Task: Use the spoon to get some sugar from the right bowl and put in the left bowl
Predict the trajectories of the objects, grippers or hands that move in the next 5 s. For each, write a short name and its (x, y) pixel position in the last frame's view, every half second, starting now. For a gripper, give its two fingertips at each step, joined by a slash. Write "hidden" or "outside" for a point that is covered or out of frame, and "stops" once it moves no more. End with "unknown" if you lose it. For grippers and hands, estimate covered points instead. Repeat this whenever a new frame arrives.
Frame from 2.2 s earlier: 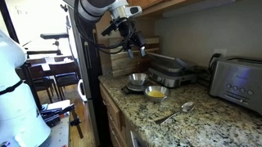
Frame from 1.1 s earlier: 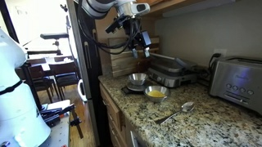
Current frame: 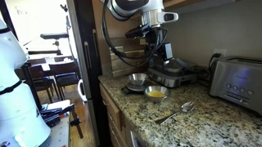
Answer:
metal spoon: (176, 113) (176, 113) (176, 113) (176, 113) (176, 113) (176, 113) (176, 113) (176, 113) (178, 113) (180, 110) (181, 104)
black two-finger gripper: (151, 67)/(166, 70) (159, 75)/(174, 79) (168, 87)/(185, 93) (171, 96)/(189, 103) (170, 102)/(188, 110) (172, 106)/(190, 115) (174, 109)/(192, 120) (178, 111)/(188, 118) (182, 111)/(185, 114) (184, 109)/(186, 111) (184, 101)/(186, 104)

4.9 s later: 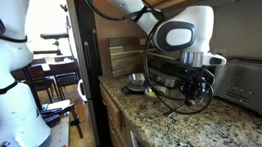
metal spoon: (184, 106) (172, 96) (158, 89) (147, 87) (148, 88) (151, 91) (153, 94) (153, 93) stops
black two-finger gripper: (187, 104)/(190, 106) (175, 95)/(178, 96) (161, 89)/(163, 90) (149, 87)/(152, 88) (150, 88)/(153, 89) (152, 93)/(155, 93) (153, 95)/(156, 96) (153, 94)/(156, 95) stops

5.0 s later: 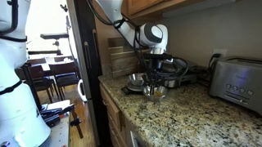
metal spoon: (151, 93) (152, 90) (153, 85) (148, 77) (141, 74) (140, 74) (139, 74) (139, 74) stops
black two-finger gripper: (151, 94)/(154, 95) (152, 91)/(155, 92) (153, 87)/(156, 87) (149, 79)/(151, 79) (141, 76)/(144, 76) (140, 76)/(143, 76) (139, 75)/(142, 75) (140, 75)/(143, 74) (141, 74)/(143, 73) stops

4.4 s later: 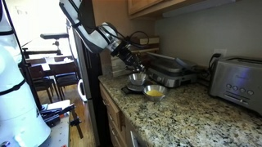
metal spoon: (140, 73) (139, 72) (139, 71) (139, 71) (140, 71) (142, 74) (144, 77) (146, 80) (152, 84) (165, 93) (171, 102)
black two-finger gripper: (142, 73)/(144, 71) (142, 73)/(144, 71) (142, 72)/(144, 70) (143, 72)/(144, 70) (143, 71)/(145, 69) (145, 74)/(146, 73) (146, 77)/(148, 76) (148, 79)/(151, 79) (156, 82)/(158, 82) (167, 90)/(170, 91) (173, 101)/(176, 102)

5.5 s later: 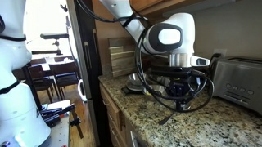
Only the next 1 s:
metal spoon: (176, 113) (176, 120) (176, 120)
black two-finger gripper: (178, 111)/(181, 112) (177, 117)/(181, 118) (174, 113)/(184, 115)

